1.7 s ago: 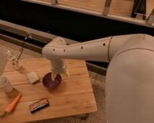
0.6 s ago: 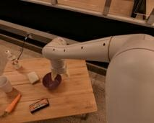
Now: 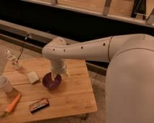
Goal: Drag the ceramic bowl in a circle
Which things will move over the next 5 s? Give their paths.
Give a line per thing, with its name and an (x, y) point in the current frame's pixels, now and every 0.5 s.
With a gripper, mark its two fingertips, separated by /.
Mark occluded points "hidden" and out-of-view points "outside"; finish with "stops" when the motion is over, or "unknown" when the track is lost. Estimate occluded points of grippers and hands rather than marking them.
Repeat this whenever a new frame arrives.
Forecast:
robot's right gripper: (54, 80)/(69, 79) (54, 80)/(69, 79) (54, 80)/(69, 79) (52, 79)/(67, 76) (49, 79)/(64, 75) (50, 78)/(64, 75) (52, 78)/(66, 76) (54, 79)/(67, 76) (54, 81)/(67, 78) (55, 83)/(67, 80) (54, 82)/(67, 81)

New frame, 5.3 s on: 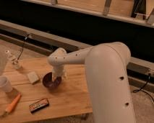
purple ceramic bowl: (52, 81) (50, 81) (48, 82) (48, 83) (48, 83) (48, 81) (47, 79) (48, 76) (53, 71) (56, 69) (60, 69)
robot's right gripper: (53, 81)/(66, 80) (53, 83)/(64, 81) (57, 82)/(59, 82) (57, 82)/(58, 82) (59, 79)/(59, 79) (57, 77)/(58, 76) (55, 76)/(56, 75) (54, 72)/(55, 71) (58, 66)/(58, 66) (61, 65)/(62, 65) (65, 64)/(66, 64)

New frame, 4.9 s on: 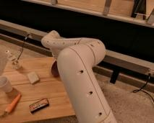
purple ceramic bowl: (58, 69) (65, 68) (70, 69) (74, 70) (76, 74) (75, 77) (72, 84) (67, 90) (61, 92) (56, 92) (52, 91)
robot's right gripper: (64, 64)/(65, 64) (70, 64)/(71, 63) (75, 65)/(76, 65) (79, 67)/(80, 66) (81, 70)/(82, 70) (80, 73)/(81, 72) (78, 79)/(79, 78) (72, 84)/(73, 83) (66, 85)/(67, 84) (61, 85)/(62, 84) (57, 83)/(58, 82)

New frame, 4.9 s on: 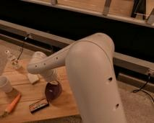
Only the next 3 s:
purple ceramic bowl: (53, 91) (48, 89) (43, 86) hidden hidden hidden hidden
robot's right gripper: (59, 84)/(59, 83) (53, 82)/(54, 81) (50, 80)/(51, 79) (49, 75)/(49, 74) (48, 70)/(49, 70) (51, 67)/(52, 66) (57, 63)/(58, 63)

